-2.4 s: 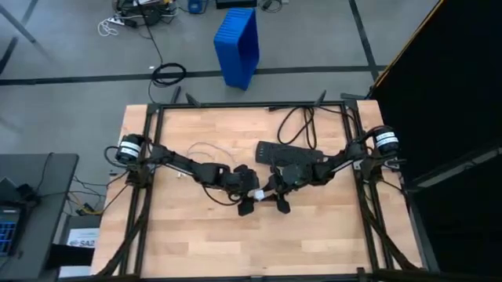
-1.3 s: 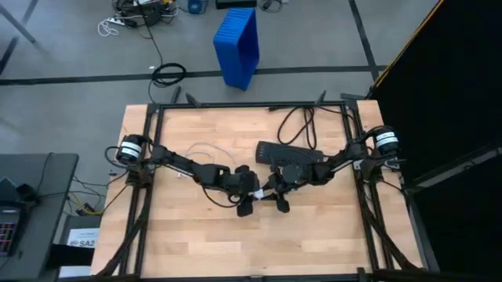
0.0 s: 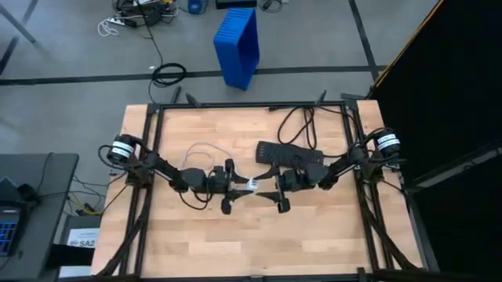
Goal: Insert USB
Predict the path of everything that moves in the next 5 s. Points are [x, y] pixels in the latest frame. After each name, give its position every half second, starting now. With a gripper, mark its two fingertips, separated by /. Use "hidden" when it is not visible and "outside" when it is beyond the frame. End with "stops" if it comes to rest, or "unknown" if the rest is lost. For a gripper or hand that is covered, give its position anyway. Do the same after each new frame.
left gripper: [253, 180]/[253, 191] [257, 180]/[257, 191] [260, 180]/[260, 191] [259, 180]/[258, 193] [254, 179]/[255, 194] [244, 177]/[244, 192] [233, 175]/[233, 190] [227, 172]/[227, 187] [229, 168]/[228, 184] stops

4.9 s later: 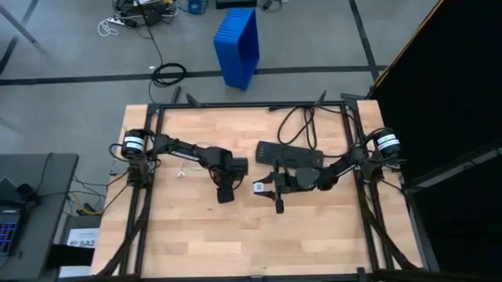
white USB charger cube: [259, 187] [259, 187] [259, 187] [259, 187] [259, 188] [258, 191] [254, 194] [255, 198] [256, 203] stops
white USB cable: [206, 159] [206, 159] [206, 159] [206, 159] [206, 159] [211, 160] [224, 164] [228, 169] [233, 174] stops
left gripper: [229, 168]/[228, 183] [229, 168]/[228, 183] [229, 168]/[228, 183] [229, 170]/[228, 181] [234, 172]/[234, 175] [252, 170]/[252, 172] [256, 179]/[256, 181] [258, 189]/[258, 191] [259, 198]/[259, 201] [260, 205]/[259, 208] [260, 208]/[259, 210]
right gripper: [253, 183]/[253, 193] [253, 183]/[253, 193] [253, 183]/[253, 193] [253, 183]/[253, 193] [253, 183]/[254, 194] [251, 186]/[253, 197] [247, 189]/[249, 200] [249, 192]/[250, 203] [250, 196]/[251, 207] stops

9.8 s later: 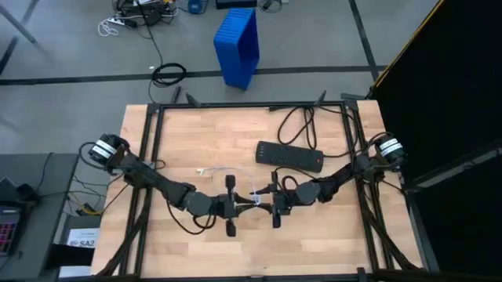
left gripper: [258, 203]/[258, 205] [260, 202]/[260, 204] [260, 201]/[260, 204] [258, 202]/[258, 204] [259, 202]/[259, 204] [259, 202]/[259, 204] [260, 203]/[260, 205] [259, 204]/[259, 207] [249, 197]/[249, 199] [246, 192]/[247, 199] [247, 188]/[247, 201]
right gripper: [249, 193]/[251, 204] [249, 193]/[250, 204] [249, 193]/[250, 204] [249, 194]/[250, 205] [249, 195]/[250, 206] [249, 195]/[250, 206] [248, 196]/[250, 207] [248, 199]/[251, 210] [249, 202]/[252, 214] stops

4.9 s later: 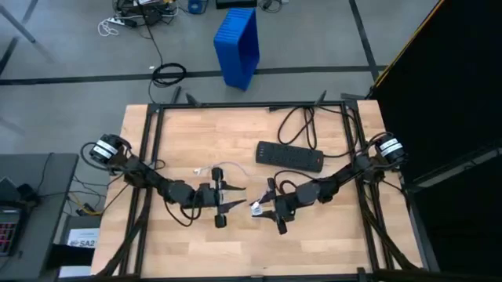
white USB charger cube: [256, 209] [256, 209] [256, 208] [256, 208] [256, 204] [255, 201] stops
left gripper: [246, 188]/[247, 201] [248, 189]/[247, 202] [249, 190]/[248, 203] [250, 190]/[248, 204] [254, 189]/[251, 203] [257, 189]/[255, 202] [258, 187]/[257, 200] [253, 184]/[255, 197] [253, 183]/[254, 193] [253, 182]/[254, 188] [250, 180]/[251, 184]
right gripper: [249, 204]/[252, 216] [249, 204]/[252, 215] [249, 203]/[251, 215] [249, 203]/[251, 214] [249, 200]/[251, 210] [249, 196]/[250, 207] [249, 194]/[250, 204] stops

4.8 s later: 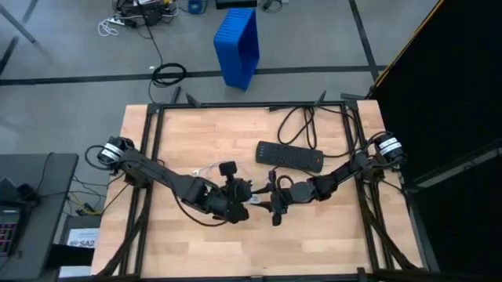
white USB charger cube: [255, 199] [263, 199] [274, 200] [268, 202] [263, 204] [267, 204] stops
left gripper: [253, 181]/[253, 186] [247, 178]/[249, 183] [248, 179]/[249, 183] [248, 179]/[249, 183] [249, 179]/[249, 183] [249, 180]/[249, 183] [248, 180]/[249, 183] [246, 178]/[246, 181] [235, 173]/[236, 175] [239, 178]/[239, 181] [242, 185]/[242, 189]
right gripper: [249, 193]/[250, 204] [258, 193]/[259, 204] [271, 194]/[271, 205] [265, 197]/[266, 207] [259, 199]/[260, 209] [264, 198]/[267, 210] [263, 196]/[267, 212] [258, 194]/[262, 208] [254, 187]/[256, 201] [250, 184]/[250, 197] [247, 184]/[247, 196]

